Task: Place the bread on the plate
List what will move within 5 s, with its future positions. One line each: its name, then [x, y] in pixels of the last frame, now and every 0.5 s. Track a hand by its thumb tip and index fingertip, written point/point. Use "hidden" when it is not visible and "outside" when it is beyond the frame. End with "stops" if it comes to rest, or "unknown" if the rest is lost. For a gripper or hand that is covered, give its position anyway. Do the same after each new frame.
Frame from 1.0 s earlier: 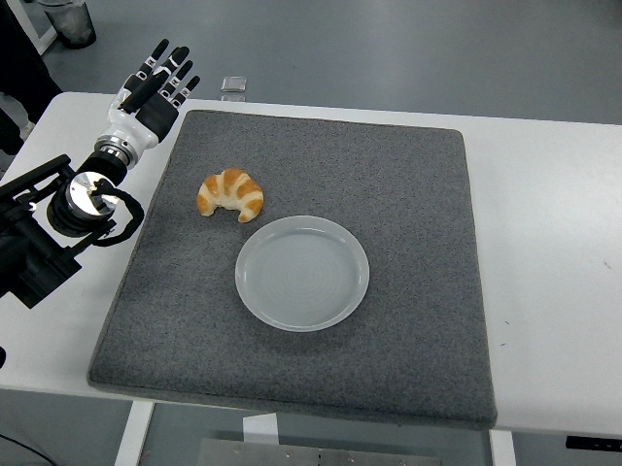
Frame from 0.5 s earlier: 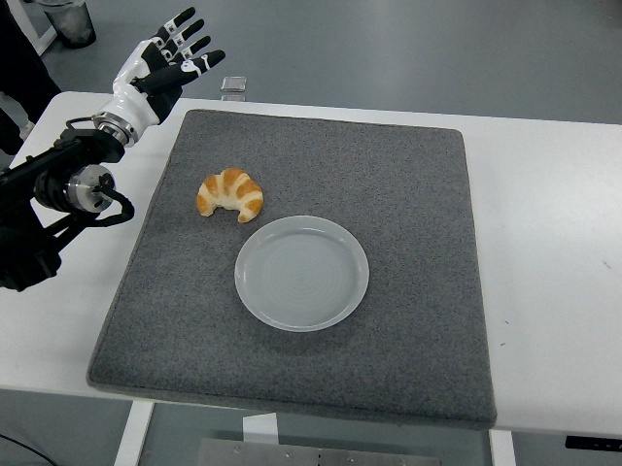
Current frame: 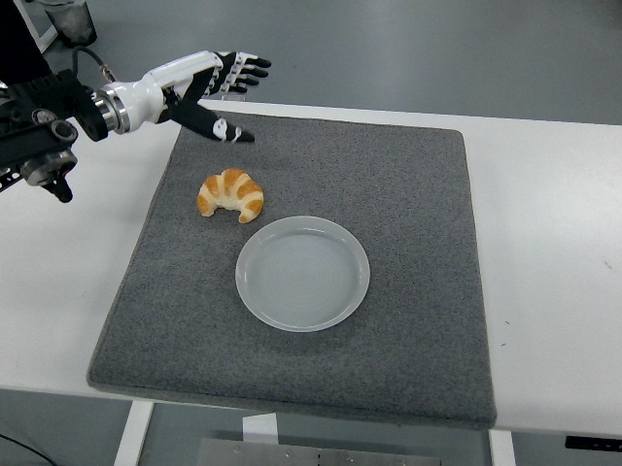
croissant: [230, 193] [230, 193] [230, 193] [230, 193] [230, 193] [230, 193] [234, 193] [239, 186] [253, 145] [269, 39] [321, 137]
white and black robot hand: [254, 139]/[270, 64] [207, 192]/[252, 129] [216, 201]/[261, 145] [222, 215]/[266, 161] [230, 216]/[271, 164] [238, 214]/[273, 179] [245, 211]/[269, 192] [250, 204]/[274, 189] [265, 164]/[290, 149] [282, 65]/[314, 46] [327, 159]/[366, 150]

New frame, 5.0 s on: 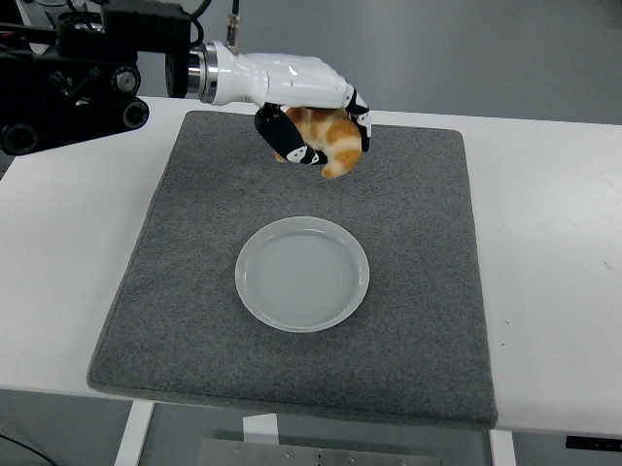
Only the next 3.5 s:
croissant: [321, 137] [316, 234] [303, 266] [294, 278] stops
white and black robot hand: [327, 159]/[366, 150] [319, 253]/[354, 253] [305, 283]/[339, 284] [294, 295]/[328, 296] [292, 299]/[351, 287] [303, 228]/[377, 184] [328, 74]/[362, 0] outside

